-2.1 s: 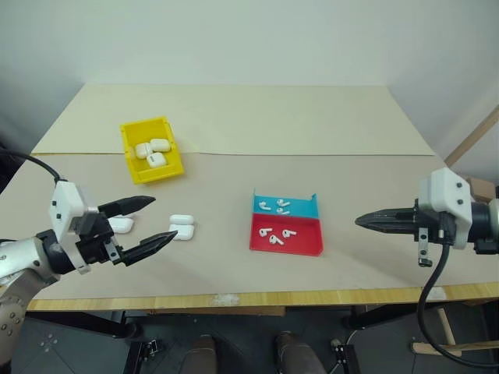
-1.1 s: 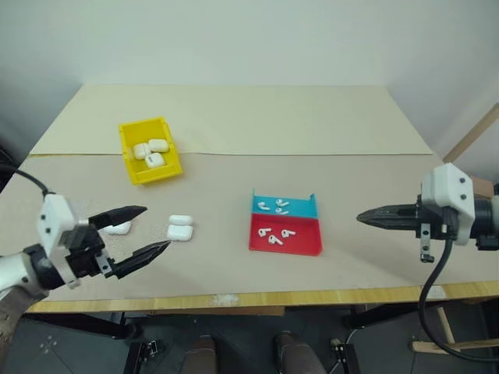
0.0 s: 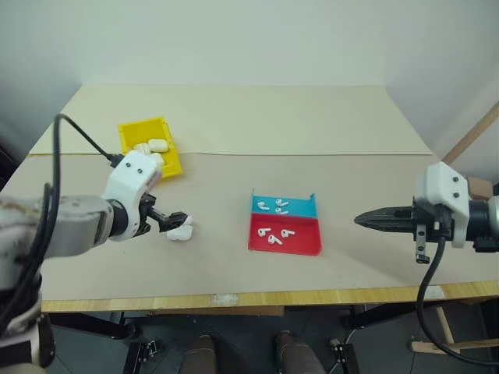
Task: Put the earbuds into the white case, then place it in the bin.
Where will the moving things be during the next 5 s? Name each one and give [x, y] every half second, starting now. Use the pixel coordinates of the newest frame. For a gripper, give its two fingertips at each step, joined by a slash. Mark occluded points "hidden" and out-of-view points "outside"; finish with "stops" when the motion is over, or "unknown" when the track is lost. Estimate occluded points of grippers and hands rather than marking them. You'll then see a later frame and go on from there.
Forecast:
white earbud charging case: [182, 228] [184, 227] [187, 226] [189, 225] [190, 225] [190, 225] [190, 224] [175, 217] [194, 209] [212, 201] [211, 223]
left gripper: [156, 202]/[187, 216] [159, 207]/[190, 218] [167, 217]/[197, 224] [173, 226]/[202, 230] [174, 227]/[204, 231] [175, 229]/[206, 233] [177, 229]/[203, 232] [162, 221]/[186, 225] [183, 208]/[206, 224] [203, 194]/[227, 223] [205, 213]/[226, 246]
right gripper: [354, 219]/[354, 221] [355, 223]/[355, 225] [358, 226]/[358, 229] [362, 229]/[362, 231] [361, 231]/[361, 234] [361, 233]/[361, 236] [361, 235]/[361, 237] [361, 235]/[361, 237] [338, 231]/[338, 233] [316, 227]/[316, 230] [287, 227]/[287, 232]

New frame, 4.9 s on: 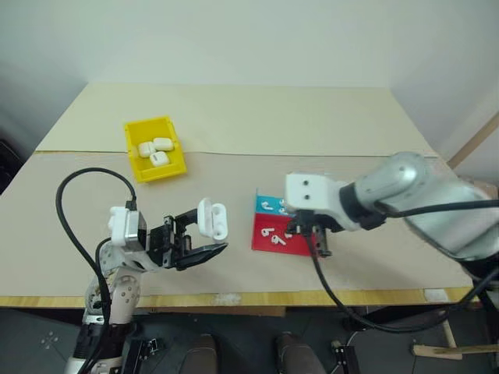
white earbud charging case: [212, 220] [205, 235] [202, 244] [202, 245] [202, 246] [203, 246] [203, 247] [203, 247] [202, 238] [220, 217] [231, 213]
white earbud: [291, 234] [291, 234] hidden hidden hidden hidden hidden hidden [287, 206] [281, 177] [255, 170]
left gripper: [207, 210]/[228, 244] [200, 224]/[221, 258] [197, 231]/[216, 267] [197, 233]/[216, 268] [197, 234]/[217, 270] [198, 234]/[218, 269] [199, 234]/[218, 269] [199, 234]/[218, 269] [196, 227]/[218, 259] [214, 207]/[236, 243] [224, 203]/[247, 240]
right gripper: [287, 227]/[287, 231] [287, 227]/[287, 235] [286, 227]/[286, 236] [286, 228]/[286, 237] [286, 229]/[286, 238] [287, 229]/[287, 238] [287, 230]/[287, 237] [287, 230]/[287, 236] [284, 202]/[283, 211] [283, 168]/[277, 185] [256, 161]/[249, 181]

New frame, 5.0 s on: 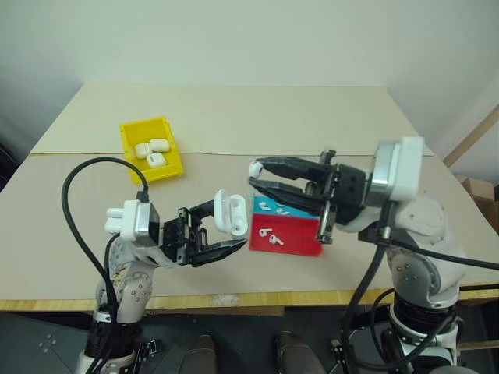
white earbud charging case: [231, 213] [231, 214] [232, 213] [234, 208] [233, 210] [232, 214] [233, 215] [231, 216] [212, 228] [197, 247] [201, 251]
white earbud: [255, 170] [242, 187] [238, 195] [239, 194] [237, 197] [236, 199] [237, 199] [236, 204] [219, 217] [204, 236] [208, 241]
left gripper: [224, 203]/[247, 240] [224, 203]/[247, 242] [225, 202]/[248, 240] [227, 197]/[250, 236] [226, 199]/[249, 237] [225, 203]/[248, 242] [226, 204]/[249, 243] [225, 204]/[246, 243] [208, 213]/[228, 253] [194, 230]/[211, 271] [198, 235]/[216, 276]
right gripper: [256, 161]/[249, 181] [242, 178]/[236, 197] [239, 185]/[234, 205] [240, 184]/[234, 204] [238, 187]/[232, 207] [236, 188]/[232, 208] [237, 188]/[232, 208] [244, 186]/[240, 203] [273, 173]/[270, 188] [282, 182]/[281, 192] [282, 193]/[281, 201]

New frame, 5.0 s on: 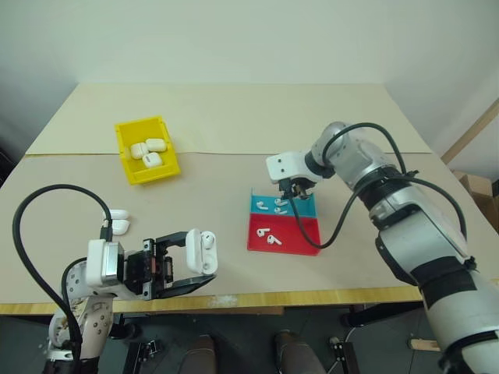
white earbud charging case: [201, 252] [205, 249] [207, 249] [207, 249] [208, 248] [209, 246] [210, 244] [221, 220] [234, 210] [245, 204] [247, 204]
white earbud: [208, 241] [212, 238] [214, 238] [214, 238] [214, 237] [215, 235] [216, 233] [227, 210] [240, 200] [250, 194] [253, 193]
white earbud: [280, 203] [279, 202] [277, 202] [277, 202] [277, 198] [276, 190] [276, 183] [298, 147] [295, 159] [268, 188] [256, 204]
left gripper: [198, 235]/[216, 276] [201, 233]/[219, 273] [203, 233]/[222, 272] [203, 234]/[222, 273] [204, 233]/[223, 272] [204, 231]/[224, 270] [205, 230]/[226, 268] [214, 208]/[239, 246] [227, 199]/[251, 237] [238, 195]/[261, 233] [240, 194]/[264, 232]
right gripper: [282, 193]/[281, 200] [278, 196]/[278, 204] [277, 196]/[277, 205] [276, 198]/[276, 206] [275, 194]/[275, 202] [275, 186]/[275, 194] [275, 178]/[275, 186] [299, 140]/[293, 154] [294, 151]/[288, 169] [267, 179]/[261, 198] [255, 195]/[251, 214]

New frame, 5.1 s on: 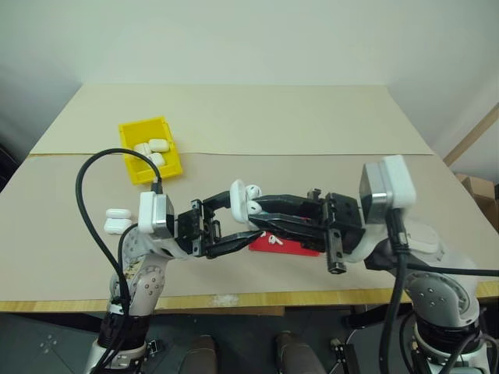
white earbud: [253, 208] [255, 205] [256, 204] [255, 211] [255, 212] [254, 210] [255, 213] [259, 215] [259, 215] [261, 218] hidden
left gripper: [240, 194]/[264, 231] [241, 191]/[265, 228] [242, 188]/[265, 226] [240, 192]/[263, 230] [239, 192]/[262, 230] [239, 190]/[262, 227] [242, 193]/[263, 230] [247, 197]/[264, 231] [247, 196]/[265, 230] [249, 198]/[265, 232] [237, 200]/[251, 235]
right gripper: [253, 199]/[248, 217] [254, 196]/[249, 215] [254, 194]/[250, 214] [251, 197]/[247, 221] [255, 199]/[252, 224] [274, 182]/[272, 199] [274, 160]/[274, 164] [232, 166]/[233, 170] [227, 182]/[228, 185] [241, 191]/[243, 194] [262, 179]/[263, 182]

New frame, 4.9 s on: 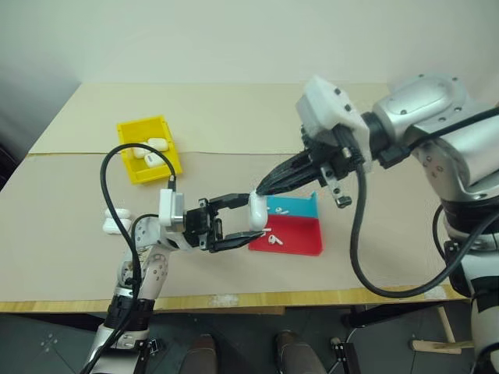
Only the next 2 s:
white earbud charging case: [258, 210] [184, 219] [162, 130] [147, 133] hidden
left gripper: [252, 198]/[266, 233] [180, 209]/[191, 241] [150, 134]/[175, 140] [134, 138]/[160, 138] [133, 127]/[175, 126]
right gripper: [256, 190]/[257, 193] [285, 136]/[286, 139] [295, 139]/[296, 143] [296, 150]/[296, 153] [297, 153]/[298, 157]

